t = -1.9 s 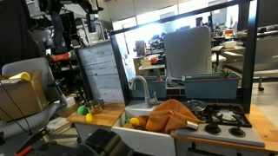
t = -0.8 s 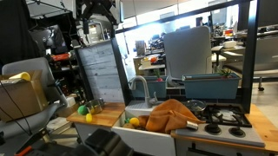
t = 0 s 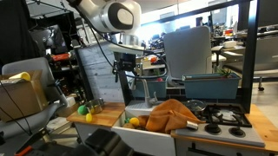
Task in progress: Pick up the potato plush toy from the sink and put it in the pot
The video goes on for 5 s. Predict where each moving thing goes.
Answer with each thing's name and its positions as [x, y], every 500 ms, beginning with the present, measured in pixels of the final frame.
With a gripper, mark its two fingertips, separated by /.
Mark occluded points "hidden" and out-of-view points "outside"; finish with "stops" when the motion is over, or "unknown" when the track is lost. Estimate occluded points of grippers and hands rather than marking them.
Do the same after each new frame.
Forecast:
brown potato plush toy: [129, 127] [129, 127] [129, 127] [129, 127] [129, 127] [130, 128] [132, 128] [135, 126] [137, 121] [138, 116] [138, 100]
gripper: [137, 89]/[120, 87] [142, 110]/[127, 108] [140, 121]/[126, 120] [138, 126]/[123, 124] [136, 127]/[122, 125] [135, 129]/[128, 128] [134, 128]/[132, 127] [140, 122]/[138, 122] [143, 116]/[141, 116] [143, 115]/[141, 114] [143, 95]/[141, 95]

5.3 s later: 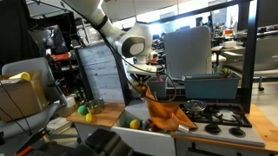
brown potato plush toy: [138, 87] [122, 90] [106, 92] [115, 83] [145, 88] [156, 99] [158, 112] [159, 120] stops
orange cloth: [165, 112] [154, 113] [142, 115] [135, 109] [148, 111] [153, 114] [155, 117] stops
gripper: [142, 85]/[140, 84] [129, 88]/[127, 88] [109, 93]/[107, 93] [119, 80]/[116, 80] [155, 86]/[153, 85] [164, 109]/[159, 107] [165, 109]/[158, 107] [165, 109]/[158, 107] [165, 109]/[158, 107] [165, 109]/[158, 107] [166, 109]/[154, 105]

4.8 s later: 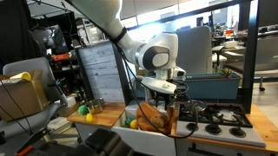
brown potato plush toy: [159, 120] [159, 120] [159, 120] [158, 121] [158, 121] [151, 115] [139, 104] [126, 93] [102, 89] [98, 88] [100, 91]
gripper: [166, 109]/[157, 106] [166, 110]/[151, 105] [167, 116]/[152, 111] [167, 117]/[153, 113] [163, 119]/[156, 117] [160, 114]/[157, 114] [150, 99]/[147, 99] [121, 87]/[118, 88] [101, 85]/[98, 86] [98, 84]/[95, 85] [101, 89]/[99, 89]

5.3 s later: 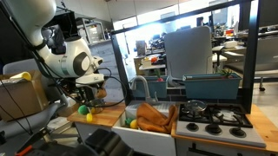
brown potato plush toy: [101, 93] [102, 93] [102, 94] [103, 94] [103, 94] [98, 95] [91, 97] [100, 102] stops
gripper: [101, 89]/[99, 90] [101, 90]/[99, 91] [104, 90]/[101, 91] [104, 90]/[101, 91] [104, 90]/[101, 91] [97, 93]/[95, 93] [93, 92]/[91, 93] [100, 98]/[97, 101] [101, 98]/[97, 101] [101, 98]/[97, 101] [101, 95]/[94, 103]

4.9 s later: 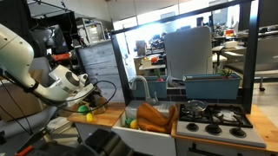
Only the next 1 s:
gripper: [101, 96]/[95, 102] [100, 93]/[91, 102] [98, 96]/[89, 105]

